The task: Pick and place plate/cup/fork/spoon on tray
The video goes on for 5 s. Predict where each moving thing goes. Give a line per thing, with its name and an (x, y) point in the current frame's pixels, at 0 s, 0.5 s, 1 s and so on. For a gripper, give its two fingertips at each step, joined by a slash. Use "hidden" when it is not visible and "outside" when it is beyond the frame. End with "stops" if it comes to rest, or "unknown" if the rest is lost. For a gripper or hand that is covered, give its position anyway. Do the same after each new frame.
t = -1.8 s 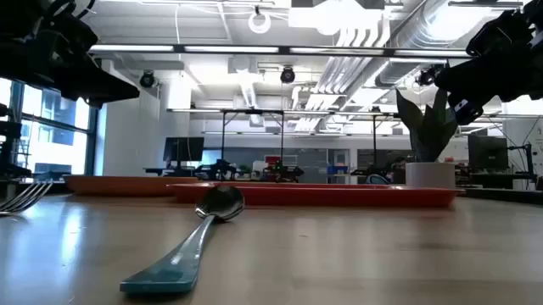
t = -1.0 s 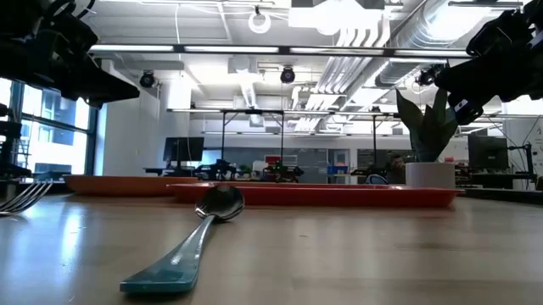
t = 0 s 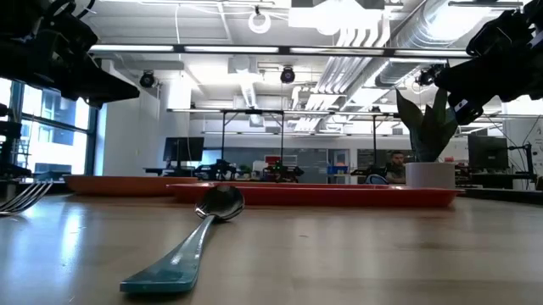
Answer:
robot's left gripper: (139, 95)/(138, 93) (139, 95)/(138, 93) (140, 95)/(138, 93) (140, 95)/(138, 93) (141, 92)/(140, 88) (144, 81)/(142, 77) (144, 75)/(143, 71) (144, 77)/(143, 73) stops
robot's right gripper: (438, 78)/(434, 83) (438, 78)/(434, 83) (438, 78)/(434, 83) (436, 78)/(433, 83) (432, 66)/(429, 72) outside outside outside outside outside outside

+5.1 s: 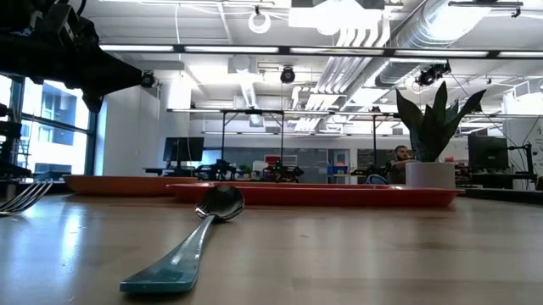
blue textured plastic cup: hidden hidden hidden hidden hidden (463, 59) (405, 65) (355, 83) (356, 100) (362, 124) (366, 148)
robot's left gripper: (143, 81)/(142, 77) (144, 82)/(143, 78) (144, 82)/(143, 78) (144, 82)/(143, 78) (144, 82)/(143, 78) (144, 83)/(144, 79) (144, 86)/(143, 82) (143, 91)/(143, 87) stops
robot's right gripper: outside outside outside outside outside (505, 21)/(505, 21) (374, 32)/(374, 32) (337, 58)/(337, 58) (352, 87)/(352, 87) (360, 113)/(360, 113) (362, 139)/(362, 139)

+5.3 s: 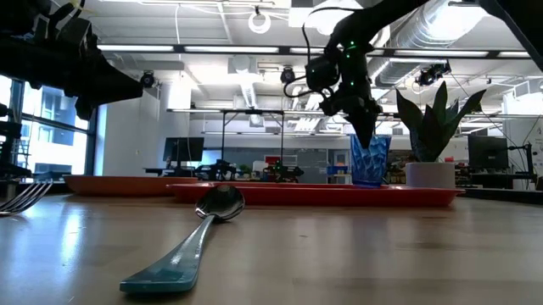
robot's left gripper: (143, 94)/(144, 90) (142, 97)/(143, 93) (142, 98)/(143, 94) (142, 98)/(143, 94) (142, 98)/(143, 94) (142, 98)/(143, 94) (143, 93)/(144, 89) (147, 59)/(147, 54) (143, 33)/(143, 28) (148, 47)/(148, 44) (159, 31)/(158, 27)
robot's right gripper: (364, 147)/(364, 147) (364, 148)/(364, 148) (365, 151)/(365, 151) (364, 152)/(364, 152) (363, 152)/(365, 152) (356, 145)/(359, 145) (352, 119)/(357, 120) (318, 75)/(323, 77) (303, 25)/(309, 30) (304, 6)/(311, 11) (304, 4)/(311, 10)

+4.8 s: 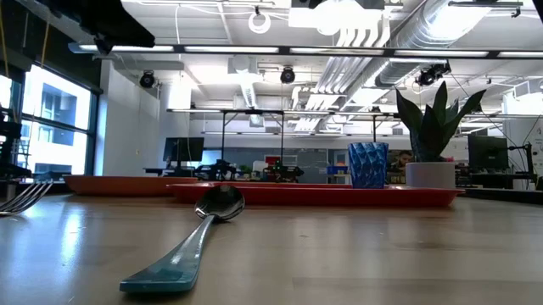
robot's left gripper: (155, 44)/(155, 40) (158, 23)/(158, 18) (160, 12)/(161, 7) (149, 50)/(152, 47) (104, 86)/(109, 84) (83, 93)/(88, 91) (18, 86)/(23, 84) outside outside outside outside

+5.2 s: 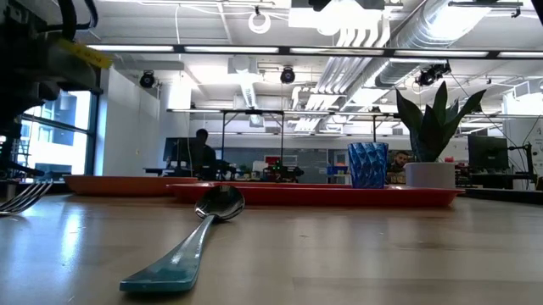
metal fork with red handle: (19, 201) (19, 201) (20, 199) (35, 189) (93, 166) (150, 143) (199, 127) (212, 136) (225, 144) (219, 172) hidden
robot's left gripper: outside outside outside outside (121, 117)/(122, 117) (183, 115)/(184, 114) (209, 121)/(210, 121) (226, 112)/(226, 112) (227, 145)/(228, 144) (223, 168)/(223, 168) (219, 183)/(219, 182)
robot's right gripper: (313, 6)/(317, 12) (313, 6)/(317, 12) (313, 6)/(317, 12) (314, 7)/(316, 12) (314, 5)/(317, 10) (315, 2)/(319, 6) (314, 11)/(318, 14) (314, 13)/(319, 16) (314, 16)/(319, 20) stops

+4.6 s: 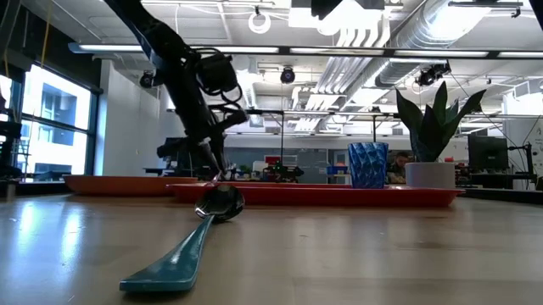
robot's left gripper: (222, 173)/(222, 172) (218, 185)/(218, 185) (215, 186)/(219, 184) (215, 179)/(220, 177) (219, 147)/(223, 145) (221, 85)/(224, 81) (198, 23)/(199, 17) outside outside outside (165, 6)/outside
robot's right gripper: (314, 19)/(320, 22) (314, 19)/(320, 22) (314, 19)/(320, 22) (314, 19)/(320, 22) (314, 18)/(320, 21) (315, 7)/(321, 12) outside/(322, 5) outside/(298, 6) (285, 2)/(292, 9) (271, 1)/(291, 17) (244, 12)/(276, 32)

